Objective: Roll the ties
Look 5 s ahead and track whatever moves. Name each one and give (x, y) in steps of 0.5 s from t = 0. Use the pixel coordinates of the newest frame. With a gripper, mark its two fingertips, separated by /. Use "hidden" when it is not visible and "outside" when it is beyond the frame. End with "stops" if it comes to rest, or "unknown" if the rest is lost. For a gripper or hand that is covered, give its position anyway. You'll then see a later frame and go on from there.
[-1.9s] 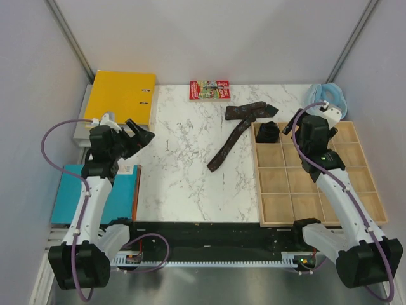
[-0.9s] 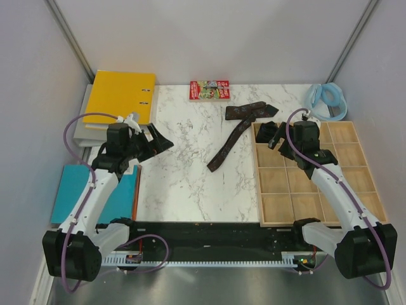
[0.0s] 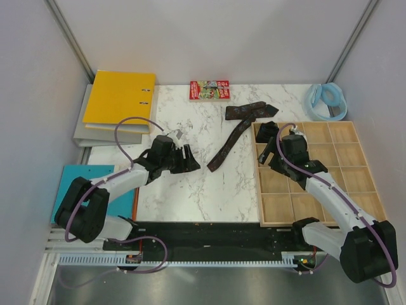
dark brown patterned tie: (242, 126) (242, 126) (242, 126) (240, 123) (224, 120) (215, 124) (211, 131) (208, 141) (206, 140) stops
robot's left gripper: (188, 167)/(199, 166) (199, 169)/(207, 168) (208, 165)/(215, 165) (210, 164)/(210, 164) (169, 136)/(169, 136) (153, 142)/(153, 142) (162, 160)/(162, 160) (166, 186)/(166, 186) (159, 184)/(159, 184) (157, 182)/(157, 182) (158, 177)/(158, 177)
robot's right gripper: (258, 158)/(275, 167) (255, 161)/(273, 168) (256, 162)/(274, 169) (254, 163)/(272, 169) (228, 139)/(245, 146) (215, 132)/(229, 137) (225, 154)/(240, 158) (225, 163)/(230, 163) (196, 166)/(199, 166) (188, 153)/(191, 153) (192, 159)/(195, 159)

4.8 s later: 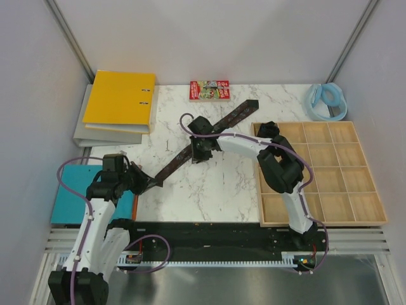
robot's left gripper: (157, 181)/(157, 181) (160, 167)/(160, 167) (166, 166)/(166, 166) (161, 169)/(161, 169) (156, 168)/(164, 164) (151, 159)/(163, 154) (132, 163)/(143, 156) (136, 167)/(145, 161) (138, 167)/(147, 161) (143, 169)/(152, 163) (153, 178)/(162, 171)
robot's right gripper: (193, 162)/(196, 161) (196, 164)/(198, 164) (198, 168)/(200, 168) (196, 169)/(198, 169) (196, 169)/(197, 169) (178, 170)/(179, 170) (162, 169)/(162, 169) (158, 170)/(158, 170) (163, 165)/(163, 165) (170, 163)/(170, 163) (172, 163)/(172, 163)

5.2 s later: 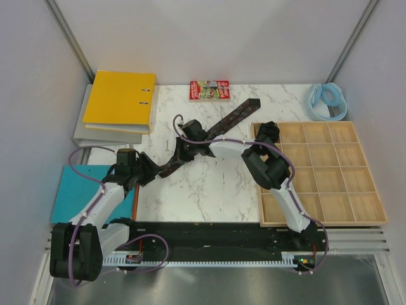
dark brown patterned tie: (208, 137) (208, 137) (208, 137) (207, 138) (205, 147) (202, 150) stops
robot's left gripper: (154, 176)/(162, 169) (156, 174)/(162, 167) (162, 173)/(163, 171) (162, 168)/(162, 168) (159, 177)/(159, 177) (159, 178)/(159, 178) (161, 177)/(161, 177) (167, 174)/(167, 174) (169, 172)/(169, 172) (169, 171)/(178, 167) (168, 164)/(182, 158)
robot's right gripper: (172, 163)/(172, 163) (172, 163)/(172, 163) (172, 164)/(172, 164) (173, 165)/(175, 165) (174, 165)/(175, 165) (170, 181)/(171, 181) (168, 182)/(169, 183) (172, 183)/(173, 183) (188, 175)/(190, 175) (199, 179)/(200, 179) (197, 174)/(198, 174)

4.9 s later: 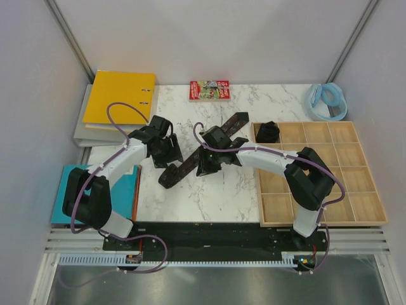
robot's left gripper: (168, 166)/(182, 160) (153, 157)/(166, 151) (142, 173)/(153, 166) (145, 176)/(157, 168) (150, 179)/(161, 172) (158, 180)/(167, 174) (162, 184)/(171, 178) (167, 182)/(169, 180) (168, 182)/(168, 182) (165, 187)/(165, 187) (164, 188)/(164, 188)
robot's right gripper: (197, 174)/(199, 174) (183, 164)/(185, 164) (166, 165)/(167, 165) (168, 170)/(169, 170) (177, 172)/(177, 172) (177, 172)/(177, 172) (176, 172)/(177, 172) (176, 172)/(177, 172) (178, 172)/(178, 173) (178, 172)/(179, 172) (177, 179)/(178, 179)

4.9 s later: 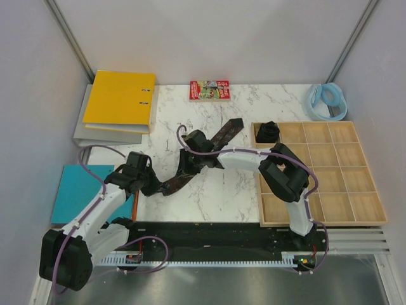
robot's left gripper: (164, 188)/(164, 188) (166, 184)/(166, 184) (169, 181)/(169, 181) (171, 181)/(171, 181) (174, 179)/(174, 179) (172, 175)/(184, 168) (163, 163)/(172, 159) (164, 172)/(167, 170) (169, 183)/(171, 182) (169, 182)/(171, 181) (160, 172)/(165, 169)
robot's right gripper: (177, 177)/(177, 177) (176, 183)/(176, 183) (173, 188)/(173, 188) (173, 189)/(174, 189) (179, 188)/(182, 188) (191, 189)/(195, 188) (190, 198)/(194, 196) (179, 196)/(183, 194) (175, 193)/(179, 190) (172, 191)/(177, 188) (175, 195)/(183, 188)

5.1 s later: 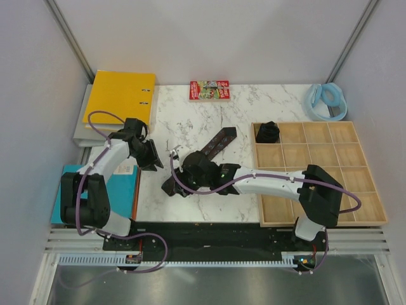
dark brown patterned tie: (197, 162) (197, 162) (197, 162) (199, 161) (200, 161) (201, 160) (200, 162) (199, 164) (196, 165) (194, 167) (190, 170)
robot's left gripper: (157, 169)/(163, 167) (154, 177)/(159, 174) (154, 181)/(160, 177) (160, 189)/(168, 182) (164, 191)/(172, 184) (168, 190)/(174, 185) (168, 186)/(171, 184) (166, 189)/(168, 187) (164, 191)/(167, 189) (164, 185)/(167, 183) (165, 183)/(167, 182)
robot's right gripper: (175, 190)/(180, 185) (168, 174)/(169, 173) (174, 177)/(174, 176) (179, 178)/(180, 178) (179, 178)/(180, 178) (179, 178)/(179, 178) (177, 177)/(178, 176) (182, 173)/(183, 173) (178, 183)/(178, 183) (172, 186)/(173, 186) (171, 189)/(171, 189)

